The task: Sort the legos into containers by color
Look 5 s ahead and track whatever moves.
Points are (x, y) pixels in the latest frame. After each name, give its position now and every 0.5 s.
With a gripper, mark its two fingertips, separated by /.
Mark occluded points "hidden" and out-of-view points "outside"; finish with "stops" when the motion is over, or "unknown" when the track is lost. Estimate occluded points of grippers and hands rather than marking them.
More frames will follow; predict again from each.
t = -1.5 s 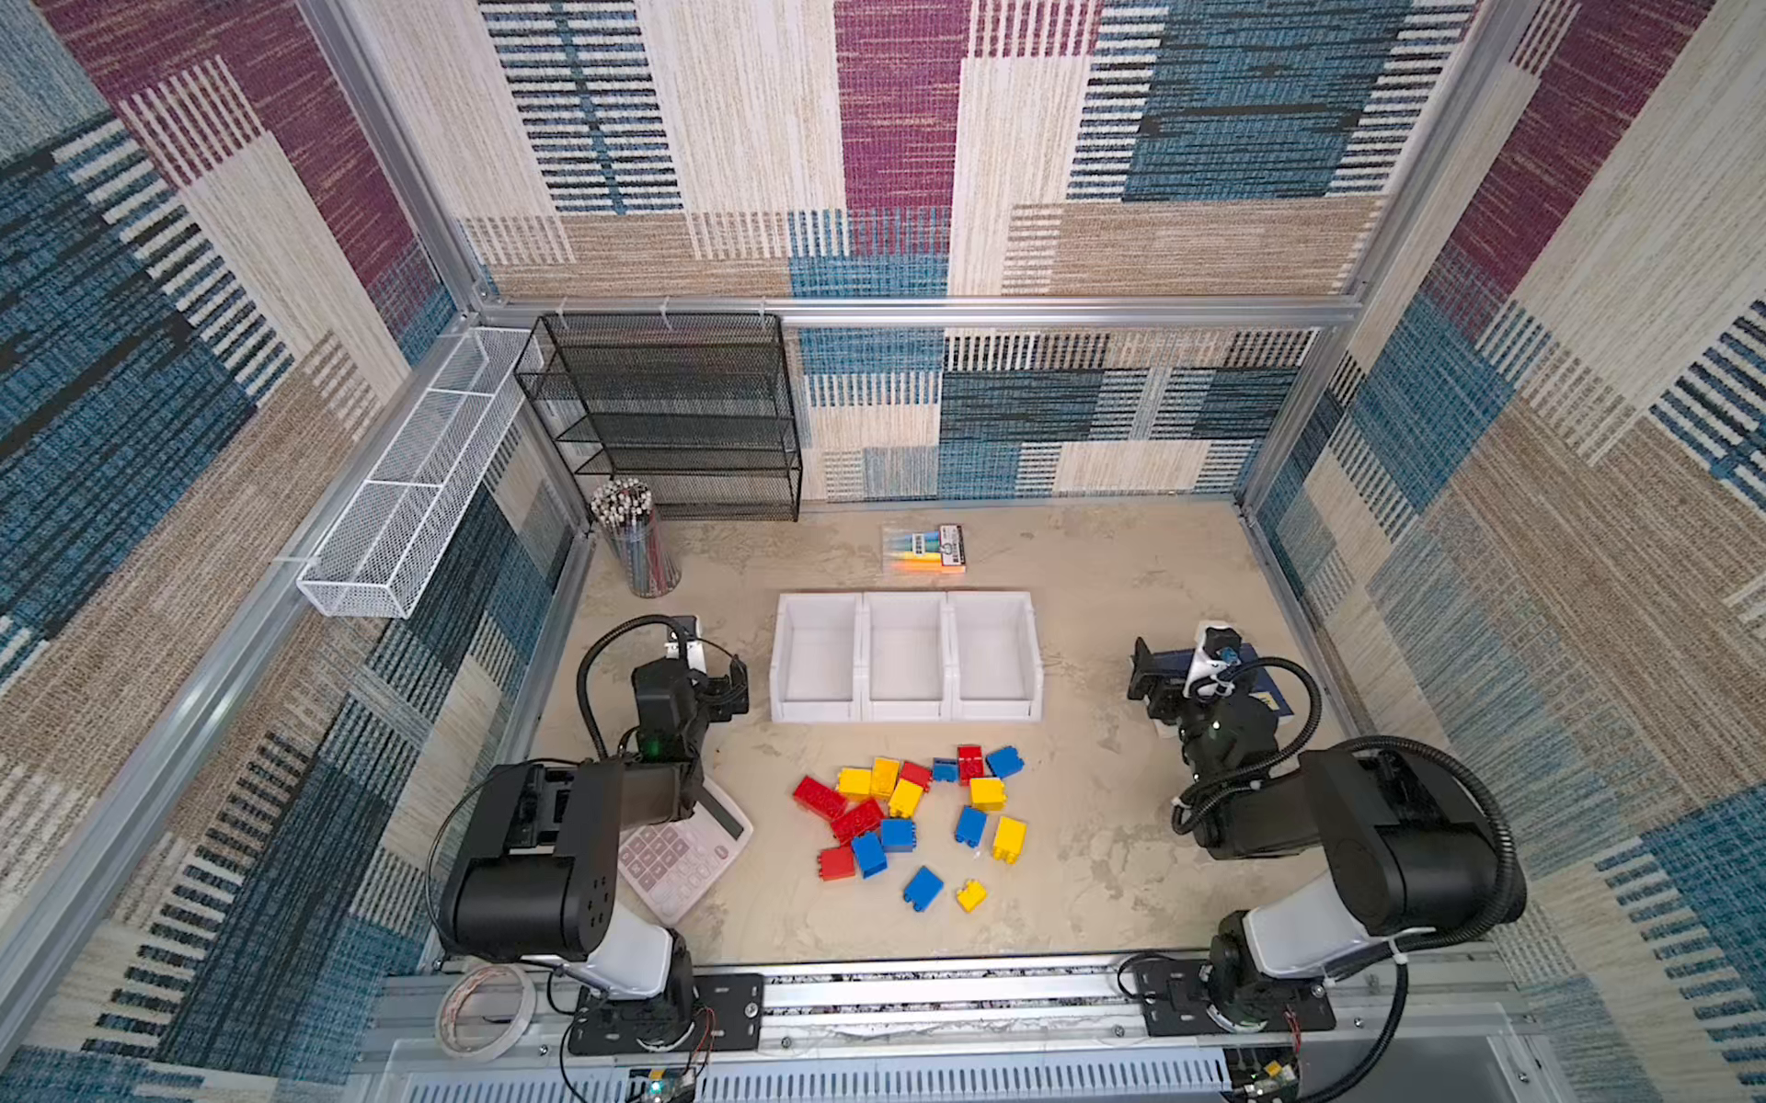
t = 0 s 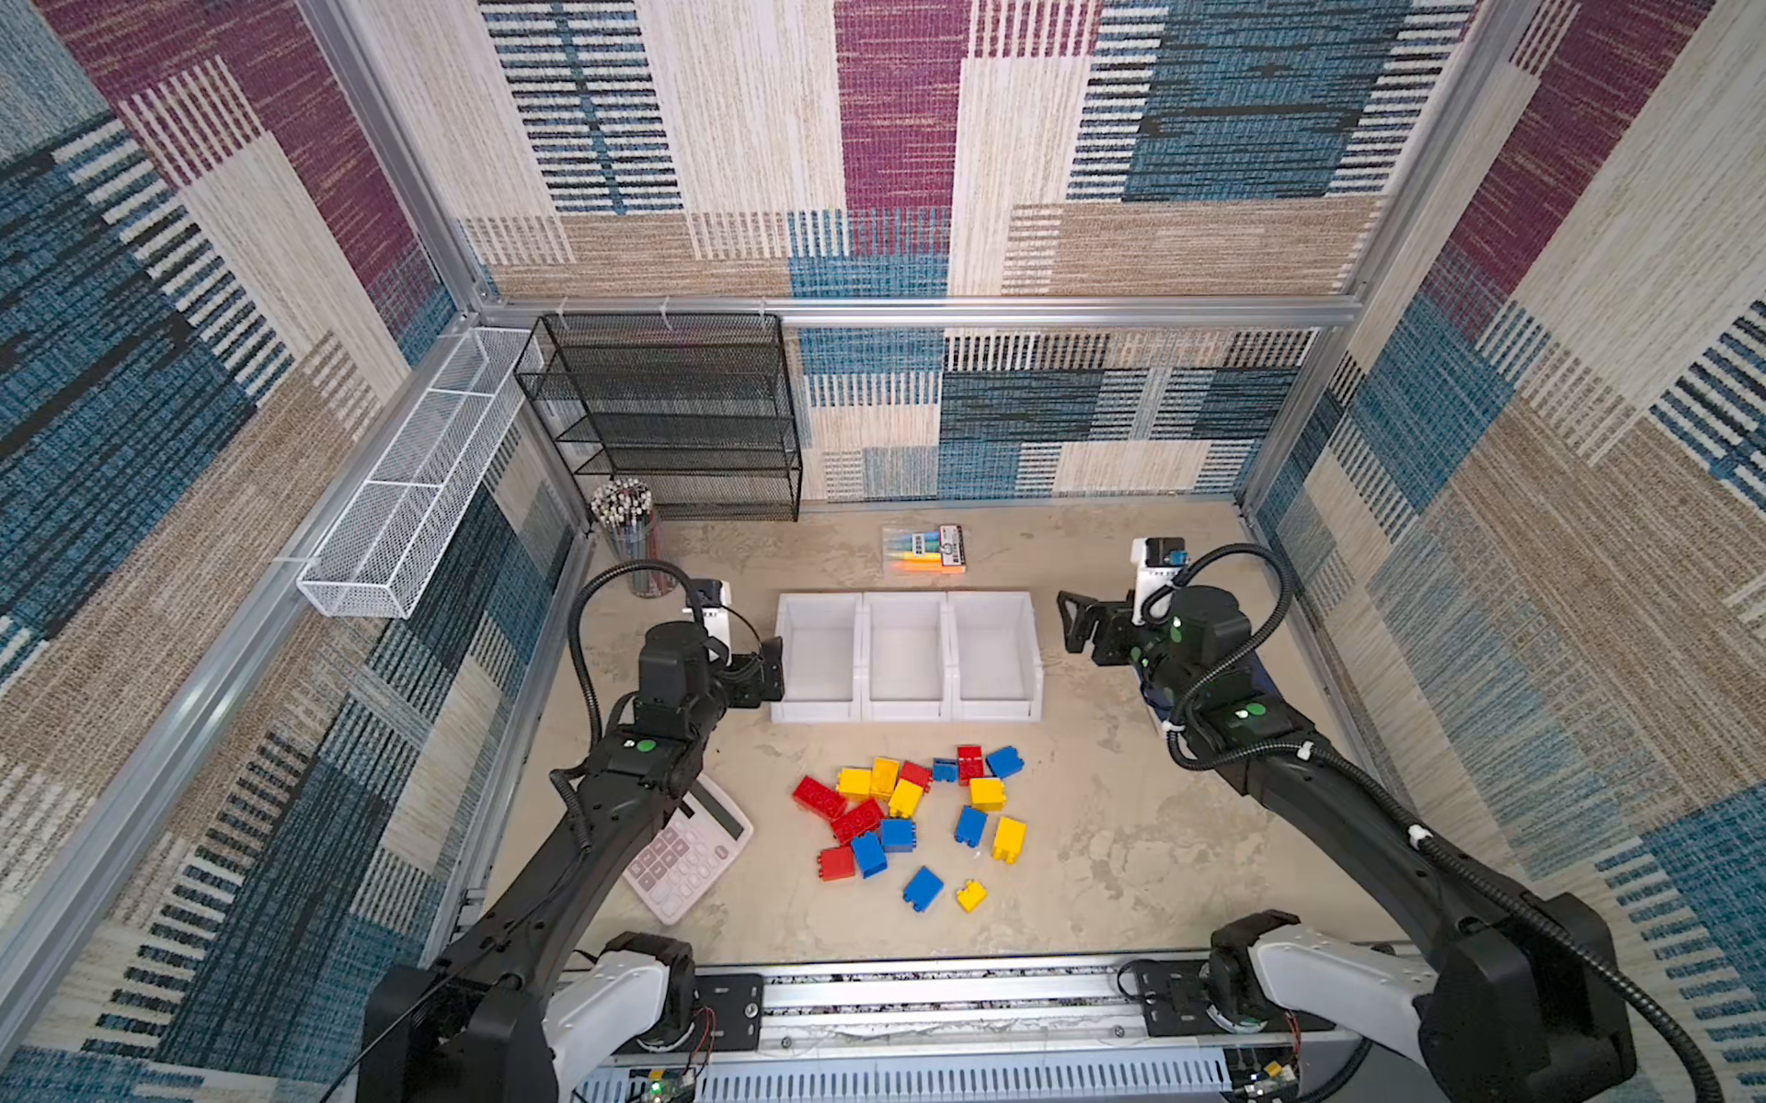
yellow lego brick: (985, 791) hidden hidden hidden hidden (993, 687) stops
robot's left gripper: (706, 640)/(776, 641) (750, 705)/(817, 708) (757, 721)/(823, 721) (759, 724)/(825, 724) (759, 726)/(825, 724) (769, 733)/(833, 730) (783, 740)/(847, 741) (835, 741)/(897, 755) (893, 760)/(946, 782) (899, 762)/(944, 782) (940, 739)/(983, 761)
robot's right gripper: (1062, 595)/(1127, 595) (985, 766)/(1043, 763) (958, 791)/(1014, 785) (972, 796)/(1003, 793) (983, 701)/(1015, 700) (975, 660)/(1007, 656) (979, 643)/(1031, 639) (1022, 701)/(1076, 700) (1032, 714)/(1086, 716) stops

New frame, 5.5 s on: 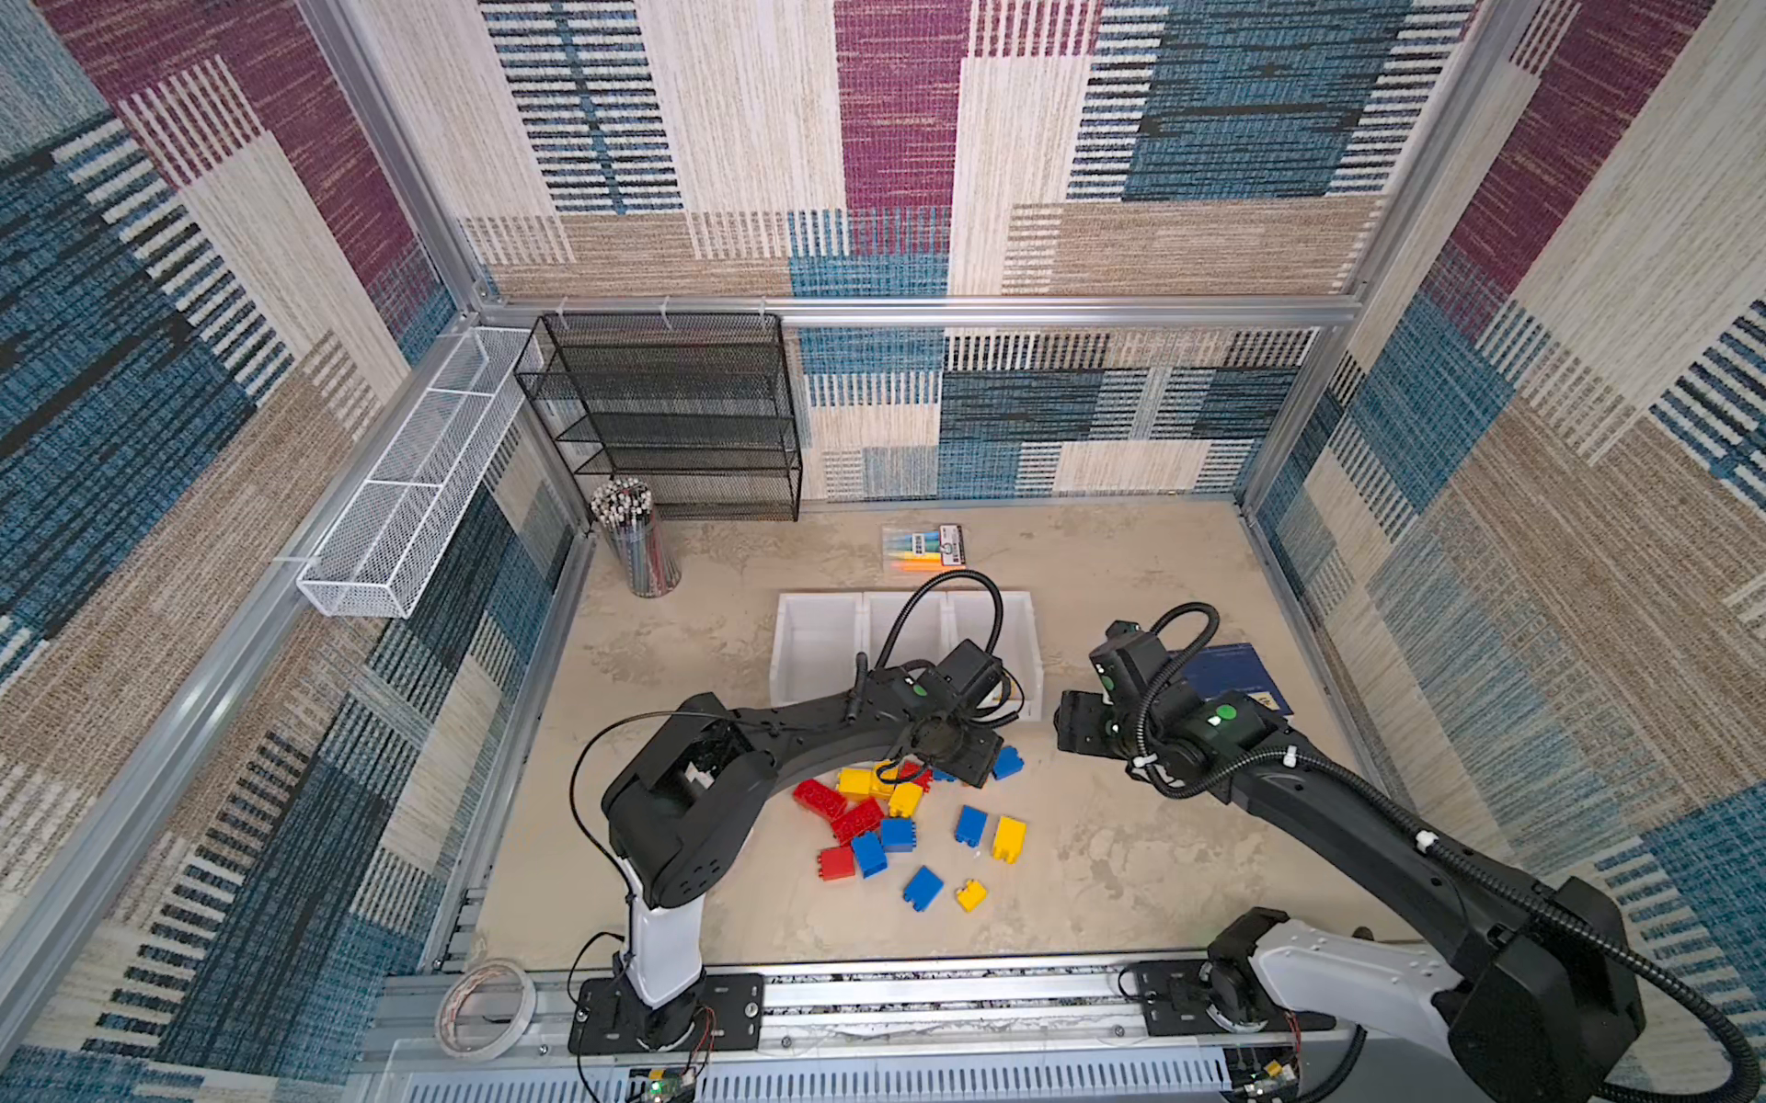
red lego brick: hidden hidden (970, 784) (960, 767) (933, 670) (914, 663) (896, 656) stops
robot's left gripper: (954, 747)/(991, 767) (965, 753)/(997, 770) (974, 764)/(994, 775) (976, 762)/(995, 773) (934, 648)/(954, 654) (907, 631)/(937, 639) (881, 652)/(917, 661) (828, 746)/(867, 752) (821, 773)/(860, 779) (826, 795)/(866, 803) (842, 840)/(880, 850)

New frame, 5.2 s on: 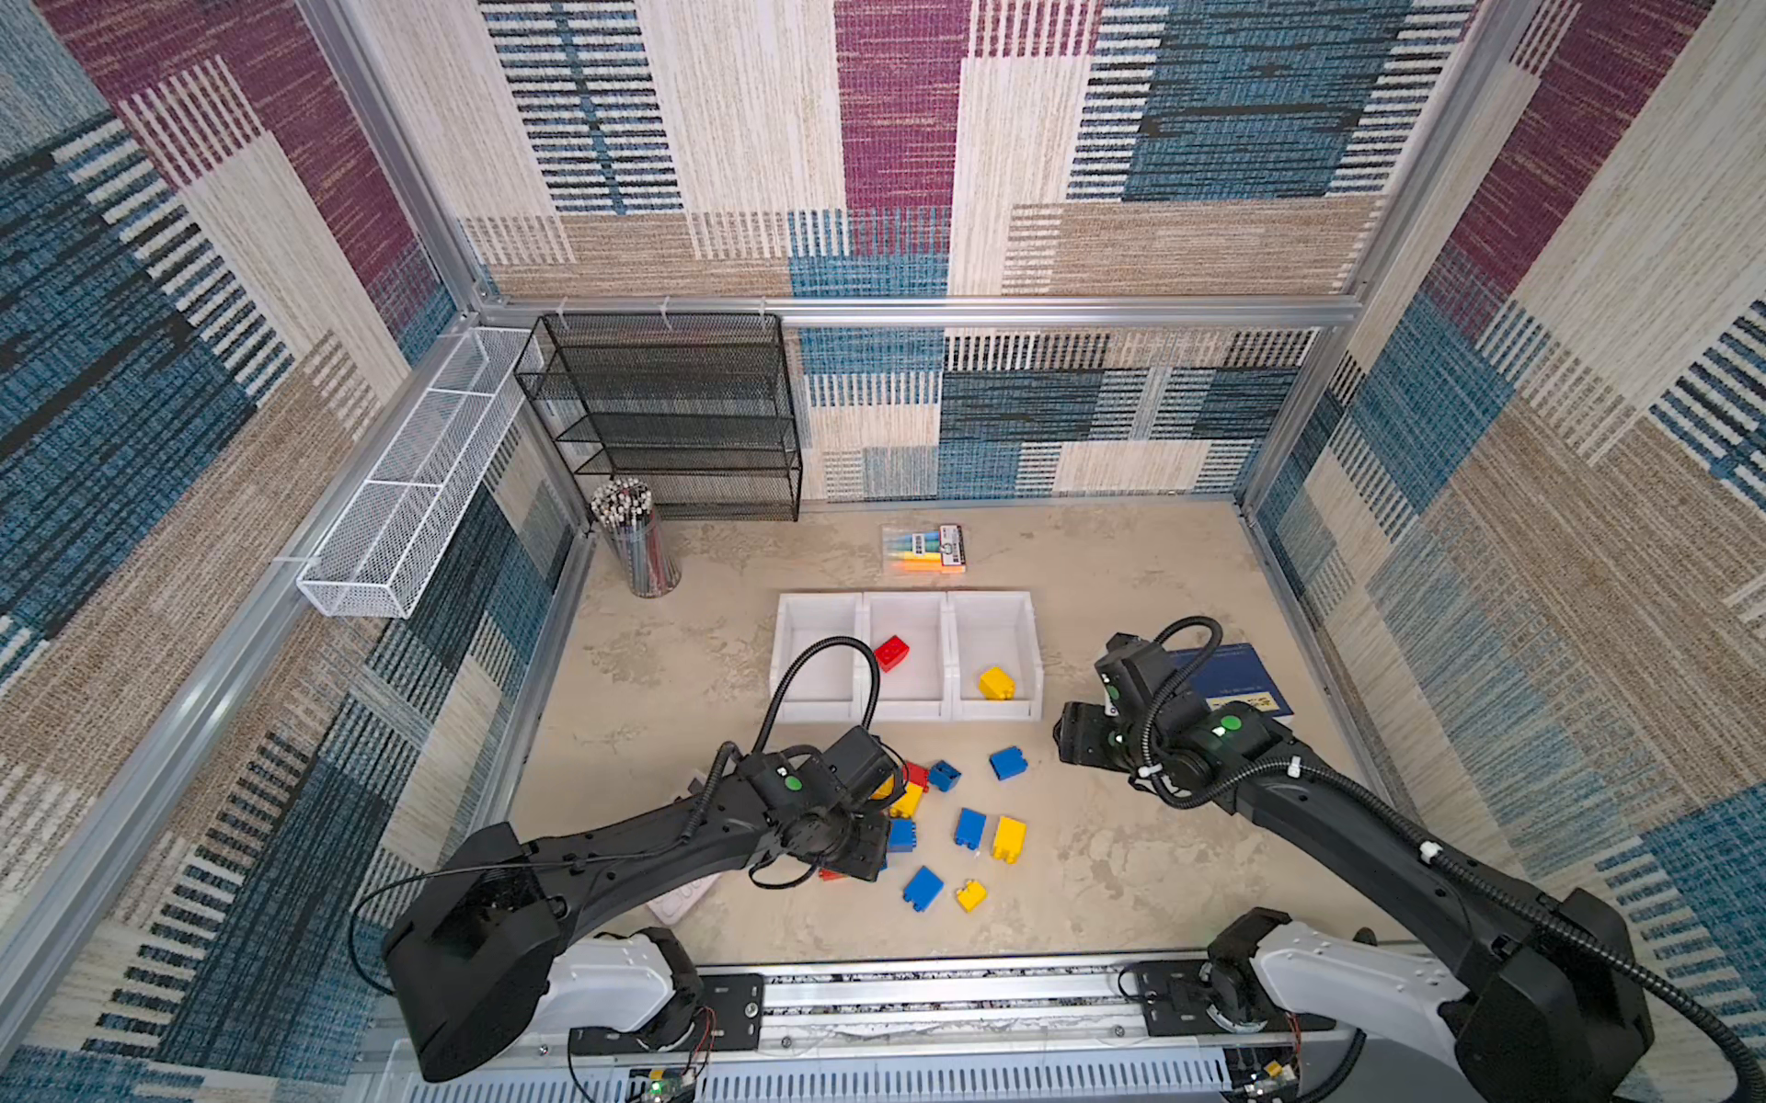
robot's left gripper: (845, 848)/(883, 858) (859, 852)/(897, 864) (868, 855)/(888, 863) (859, 772)/(881, 777) (819, 673)/(839, 675) (810, 668)/(844, 671) (794, 690)/(831, 693) (781, 751)/(818, 746) (777, 760)/(813, 753) (769, 775)/(806, 768) (769, 780)/(806, 772)
robot's right gripper: (1056, 732)/(1106, 740) (1056, 732)/(1106, 740) (1056, 732)/(1107, 740) (1058, 727)/(1109, 736) (1057, 724)/(1107, 732) (1051, 723)/(1104, 732) (1042, 721)/(1092, 729) (993, 746)/(1043, 746) (904, 775)/(949, 765) (882, 791)/(927, 779) (887, 797)/(927, 787)

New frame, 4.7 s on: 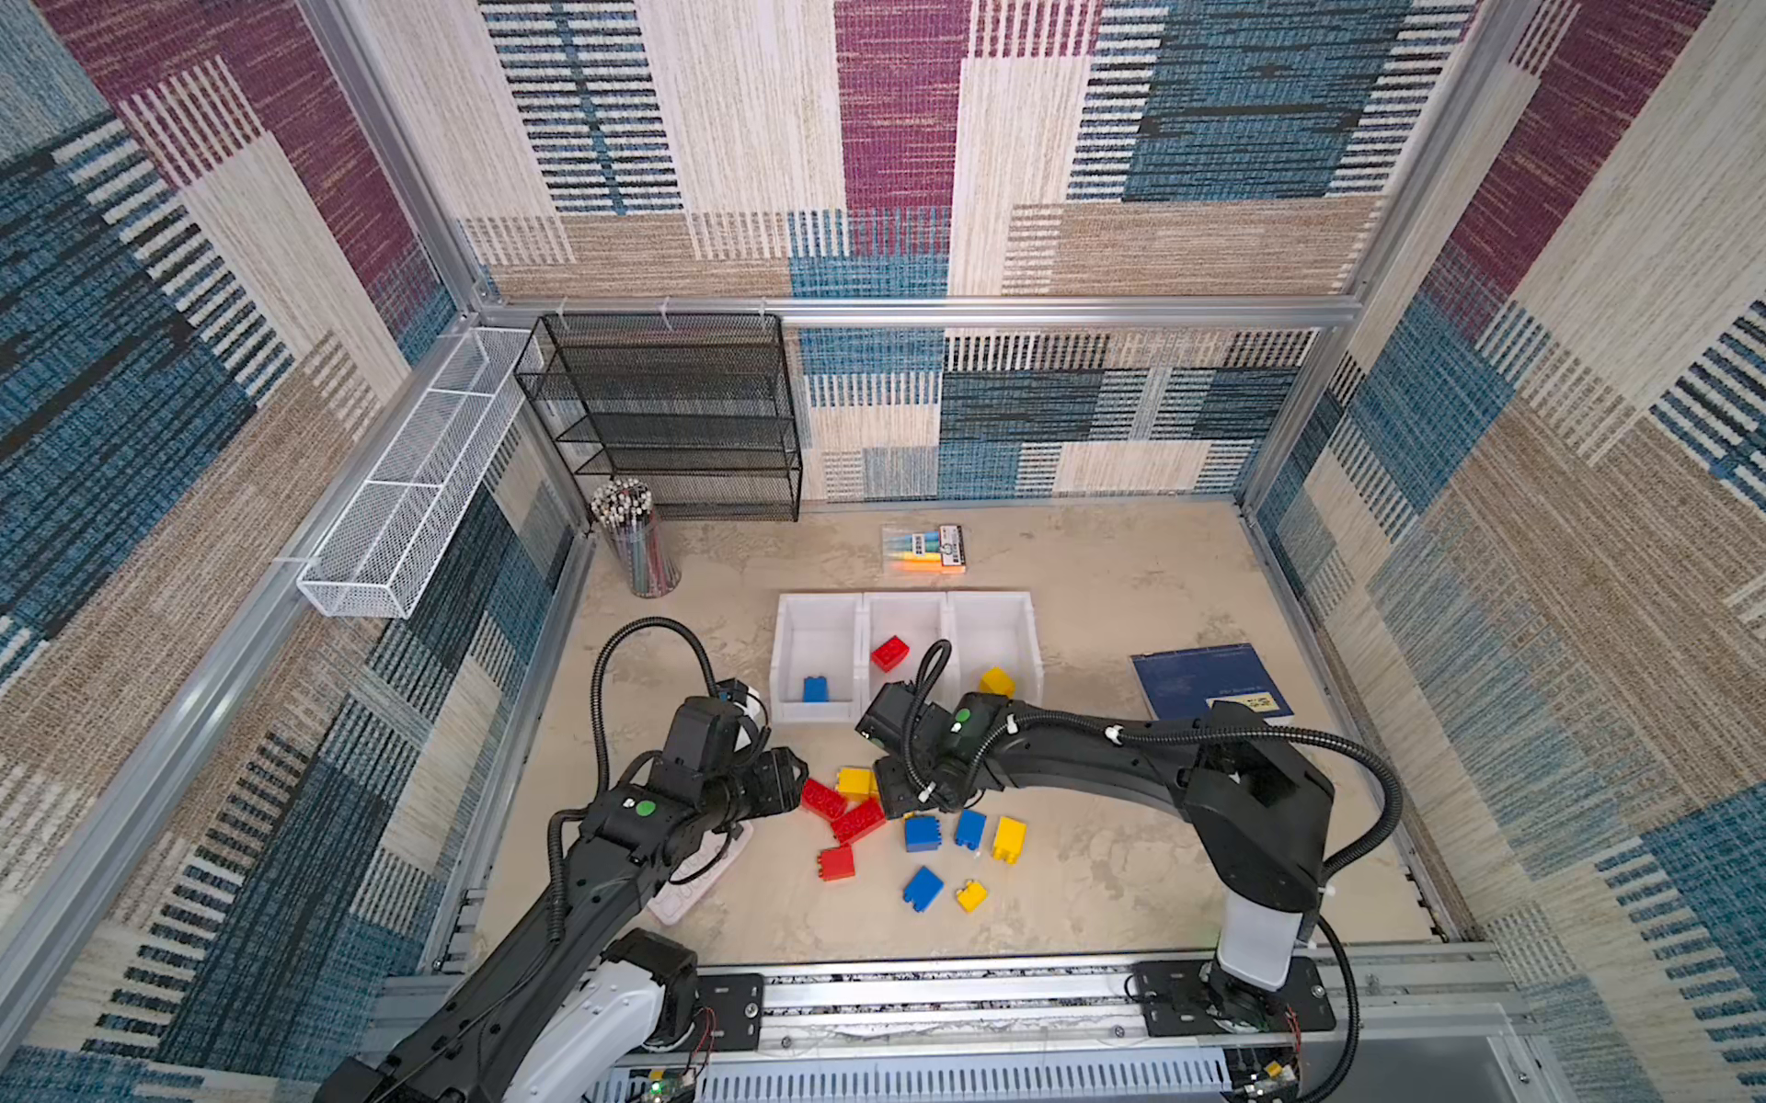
robot's left gripper: (769, 777)/(806, 770) (769, 782)/(806, 775) (768, 784)/(806, 777) (768, 784)/(806, 777) (771, 786)/(808, 778) (773, 787)/(810, 779) (775, 790)/(812, 781) (782, 787)/(819, 780) (850, 769)/(889, 772) (849, 763)/(887, 769) (838, 775)/(876, 783)
robot's right gripper: (886, 797)/(932, 785) (891, 798)/(923, 789) (890, 802)/(929, 792) (899, 799)/(923, 792) (935, 700)/(958, 697) (1000, 626)/(1022, 625) (985, 624)/(1008, 623) (984, 608)/(1028, 606) (1045, 700)/(1093, 703) (1053, 715)/(1102, 721) (1054, 721)/(1102, 727)

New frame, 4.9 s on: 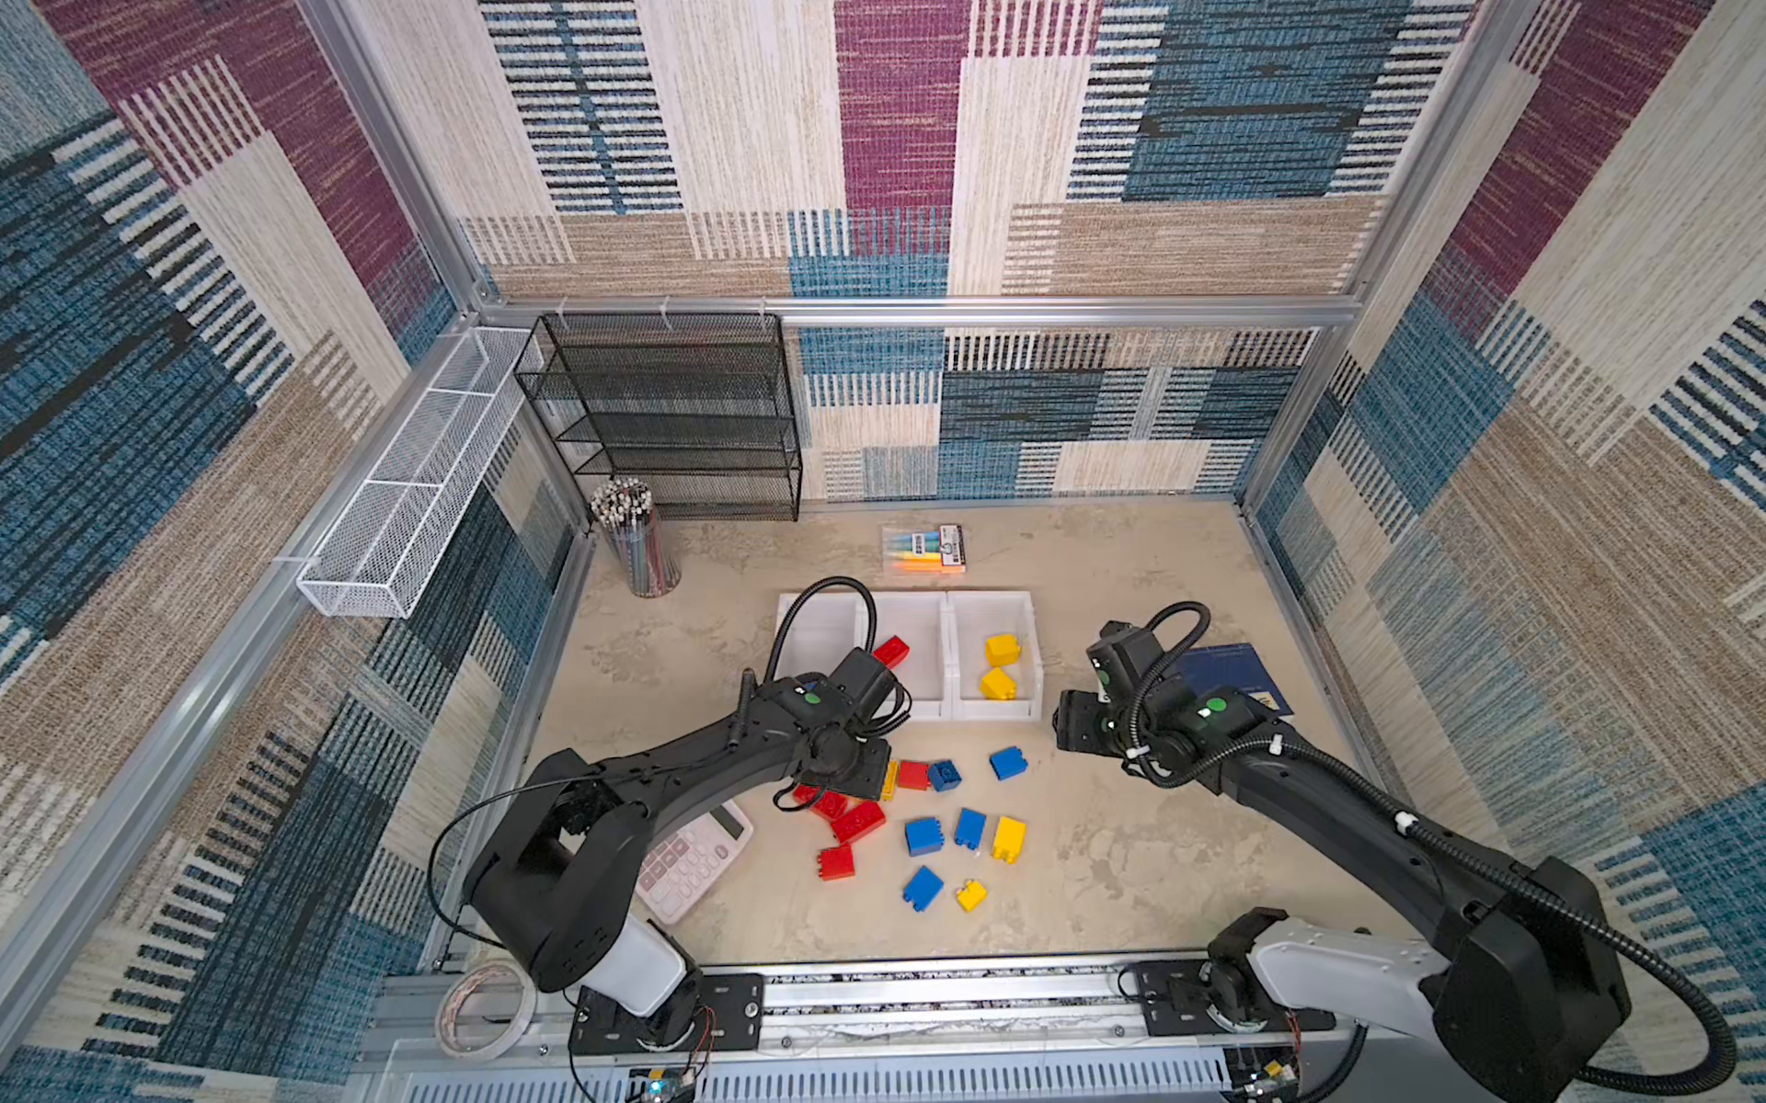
robot's left gripper: (840, 774)/(879, 782) (840, 774)/(871, 783) (848, 750)/(876, 759) (938, 648)/(965, 658) (981, 628)/(1006, 641) (962, 618)/(996, 634) (835, 694)/(875, 706) (754, 714)/(801, 718) (699, 745)/(751, 741) (688, 758)/(740, 752) (688, 759)/(740, 753)
robot's right gripper: (1054, 721)/(1102, 727) (1054, 721)/(1102, 728) (1058, 715)/(1105, 723) (1081, 700)/(1128, 710) (1098, 710)/(1145, 723) (1098, 718)/(1147, 730) (1051, 727)/(1096, 730) (913, 754)/(954, 738) (811, 806)/(847, 776) (804, 809)/(832, 781) (811, 799)/(827, 783)

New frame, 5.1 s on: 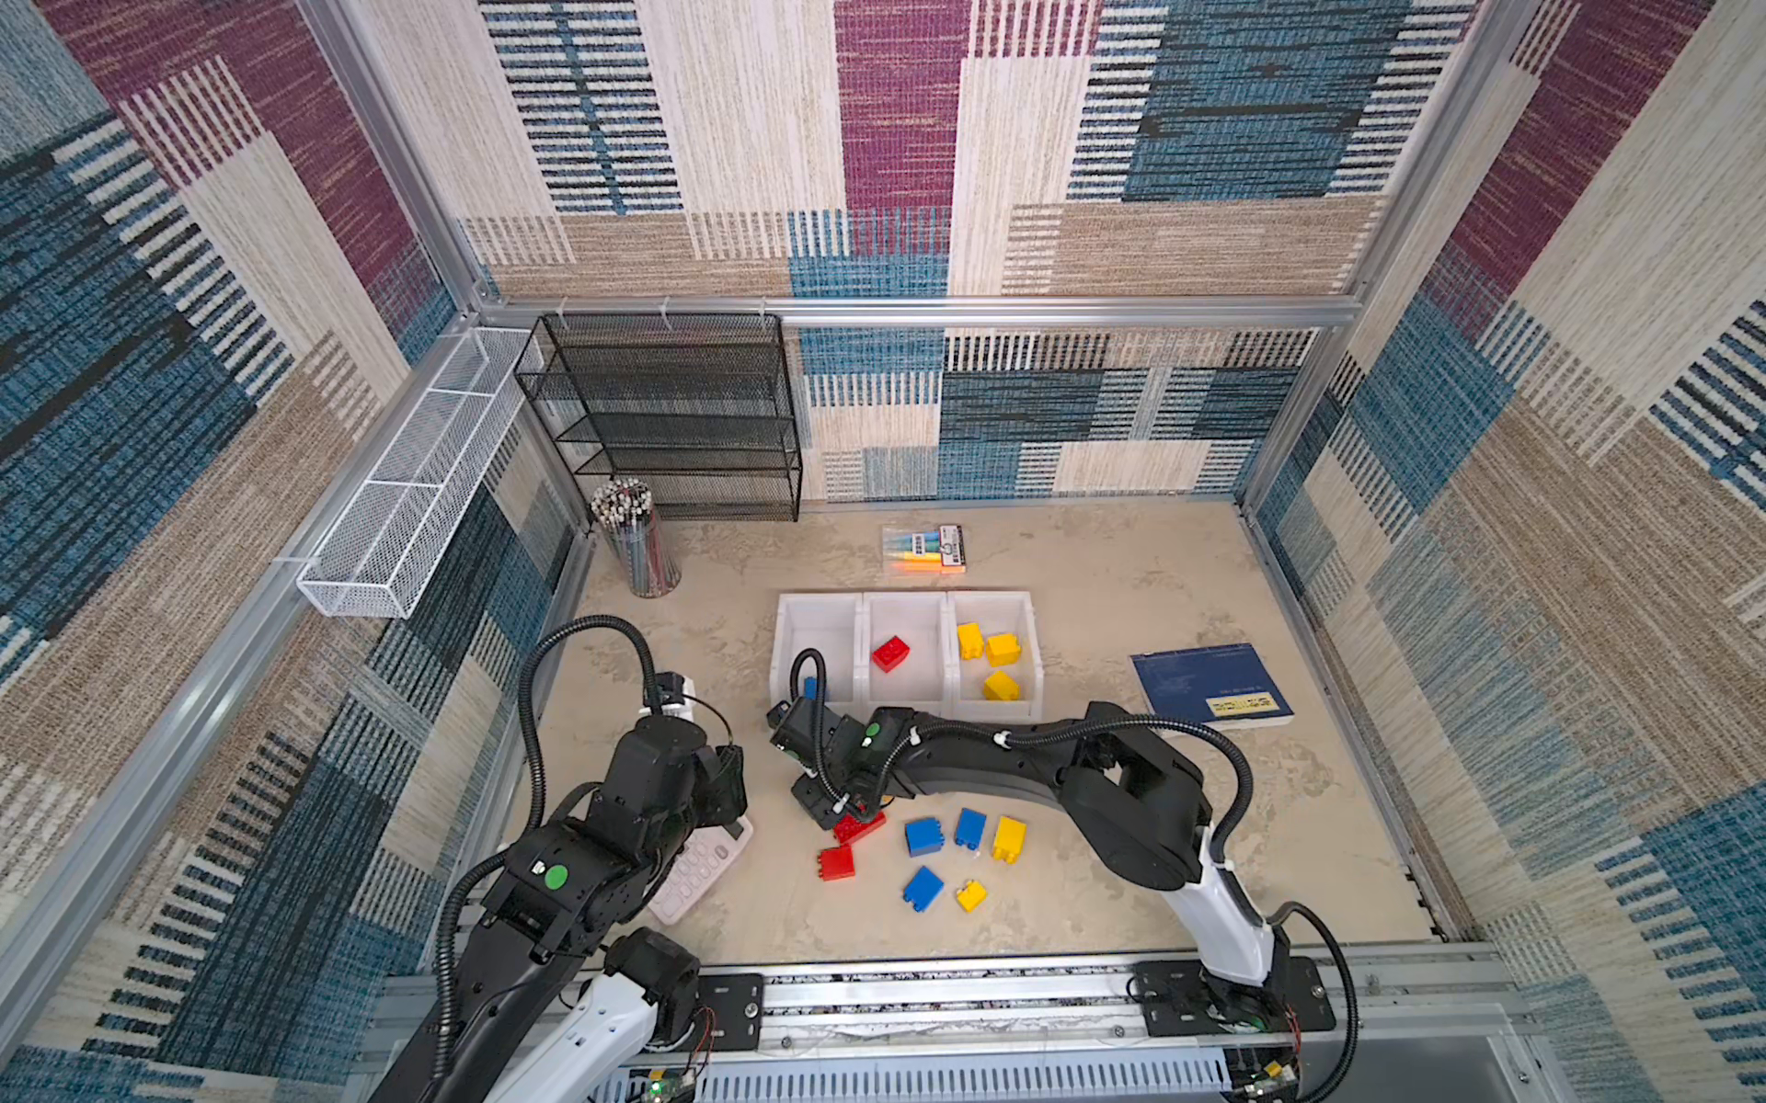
long red lego brick: (858, 819) (858, 819) (858, 819) (858, 819) (858, 819) (858, 819) (858, 819) (858, 819) (858, 819) (863, 826) (888, 753)
robot's left gripper: (688, 759)/(740, 753) (689, 761)/(741, 755) (695, 764)/(747, 758) (714, 766)/(764, 761) (721, 768)/(771, 763) (743, 766)/(791, 763) (799, 771)/(844, 776) (829, 795)/(878, 815) (847, 805)/(888, 830) (864, 819)/(880, 830) (887, 710)/(906, 719)
robot's right gripper: (811, 799)/(829, 783) (805, 778)/(824, 762) (869, 676)/(889, 666) (883, 655)/(903, 646) (878, 650)/(919, 635) (987, 663)/(1039, 656) (1037, 687)/(1091, 689) (1037, 692)/(1091, 696) stops

